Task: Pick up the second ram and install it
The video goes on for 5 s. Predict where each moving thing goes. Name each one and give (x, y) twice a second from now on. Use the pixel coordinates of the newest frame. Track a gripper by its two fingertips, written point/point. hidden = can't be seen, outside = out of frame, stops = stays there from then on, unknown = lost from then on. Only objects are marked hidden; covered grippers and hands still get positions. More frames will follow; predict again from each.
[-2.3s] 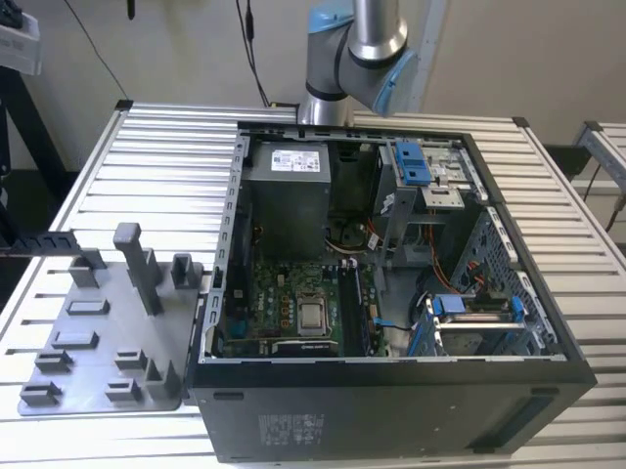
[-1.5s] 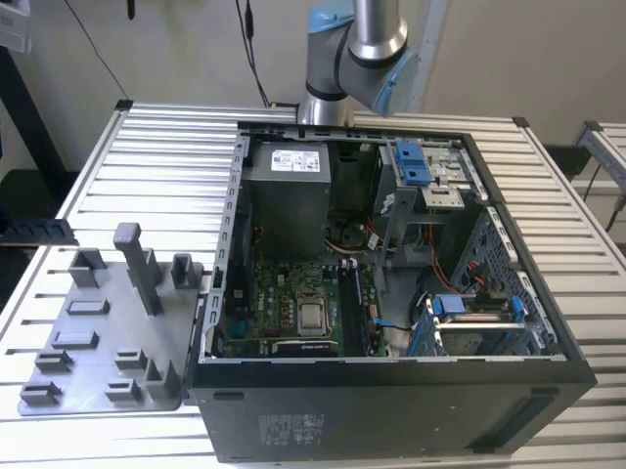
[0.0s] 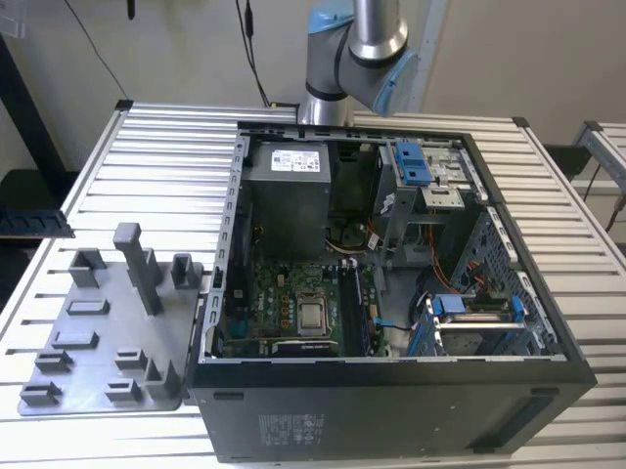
RAM stick: (0, 224) (8, 224) (17, 224) (25, 224) (33, 224) (47, 224) (59, 224) (72, 224) (87, 224) (101, 224) (114, 224)
black robot gripper: outside outside outside outside (31, 222)/(34, 217) (44, 222)/(47, 217) (56, 222)/(59, 217) (69, 222)/(72, 217) (84, 222)/(87, 217) (98, 222)/(101, 217) (111, 222)/(114, 217)

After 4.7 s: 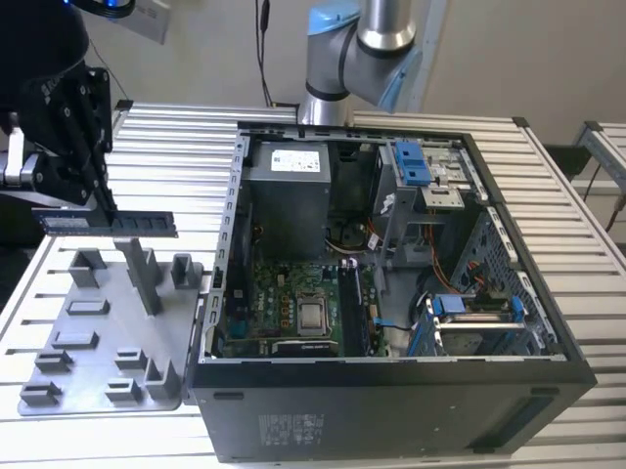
RAM stick: (107, 224) (119, 224) (132, 224) (142, 224) (152, 224) (159, 224) (165, 224) (172, 224) (178, 224) (184, 224) (190, 224)
black robot gripper: (104, 222)/(107, 217) (116, 222)/(119, 217) (127, 222)/(130, 217) (138, 222)/(141, 217) (148, 222)/(151, 217) (155, 222)/(158, 217) (162, 222)/(165, 217) (168, 222)/(171, 217) (175, 222)/(177, 217) (181, 222)/(184, 217) (187, 222)/(189, 217)

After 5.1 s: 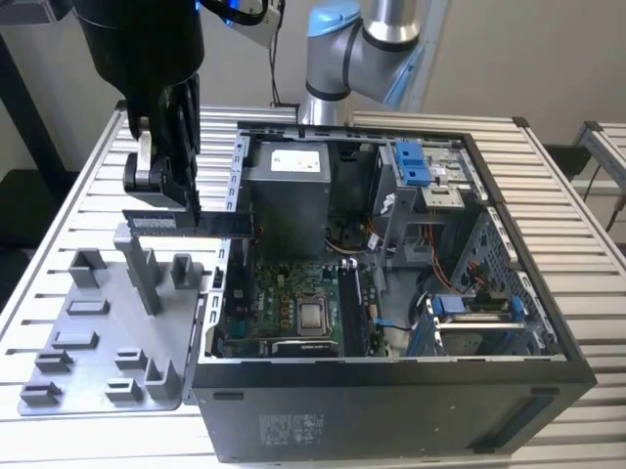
RAM stick: (191, 224) (196, 224) (200, 225) (204, 225) (209, 225) (215, 226) (223, 227) (231, 227) (241, 227) (250, 227) (259, 227)
black robot gripper: (188, 222)/(190, 217) (193, 222)/(195, 218) (198, 223)/(200, 218) (202, 223)/(203, 218) (207, 223)/(208, 218) (213, 224)/(215, 219) (221, 225)/(223, 220) (230, 225)/(231, 220) (239, 225)/(241, 220) (249, 225)/(250, 220) (258, 225)/(259, 220)

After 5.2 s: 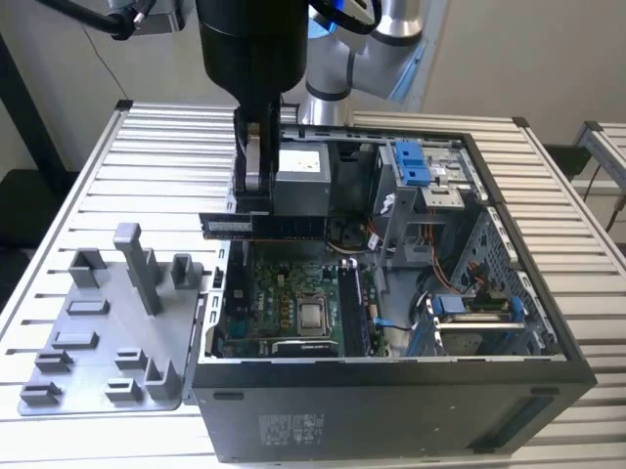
RAM stick: (263, 227) (273, 227) (283, 227) (293, 228) (301, 228) (306, 228) (310, 228) (314, 228) (317, 228) stops
black robot gripper: (262, 225)/(263, 220) (273, 225)/(274, 220) (283, 225)/(284, 220) (294, 226)/(294, 221) (302, 226)/(302, 221) (307, 226)/(307, 221) (312, 226)/(312, 221) (316, 226)/(316, 221) (319, 226)/(319, 221) stops

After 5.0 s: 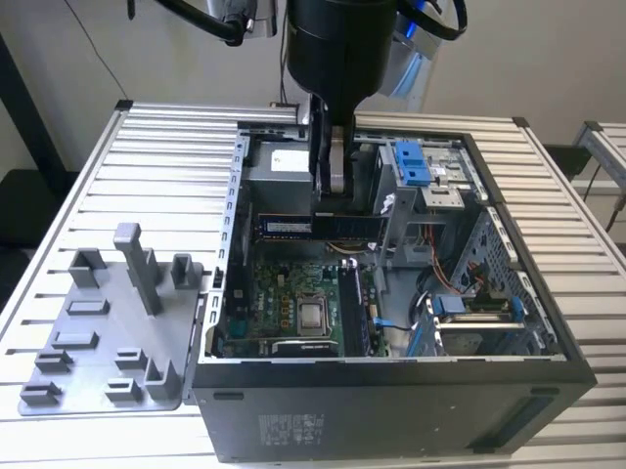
RAM stick: (321, 228) (321, 228) (328, 228) (336, 228) (345, 228) (350, 228) (356, 228) (361, 228) (366, 228) (369, 228) (372, 228)
black robot gripper: (323, 226)/(322, 221) (323, 226)/(323, 221) (329, 226)/(329, 221) (338, 226)/(337, 221) (347, 226)/(346, 221) (353, 226)/(351, 221) (358, 226)/(356, 221) (363, 226)/(362, 221) (369, 226)/(367, 221) (372, 226)/(370, 221) (375, 226)/(373, 221)

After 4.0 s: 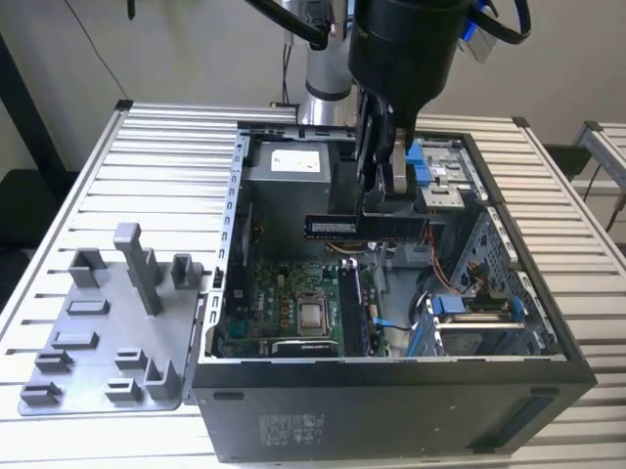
RAM stick: (366, 228) (369, 228) (372, 228) (375, 228) (379, 228) (383, 228) (388, 228) (389, 226) (389, 225) (389, 223) (389, 220)
black robot gripper: (369, 226)/(367, 221) (372, 226)/(370, 221) (375, 226)/(373, 221) (378, 226)/(376, 221) (382, 226)/(380, 221) (387, 226)/(385, 221) (392, 226)/(390, 221) (393, 224)/(391, 219) (393, 223)/(391, 218) (393, 221)/(391, 216) (393, 218)/(391, 213)

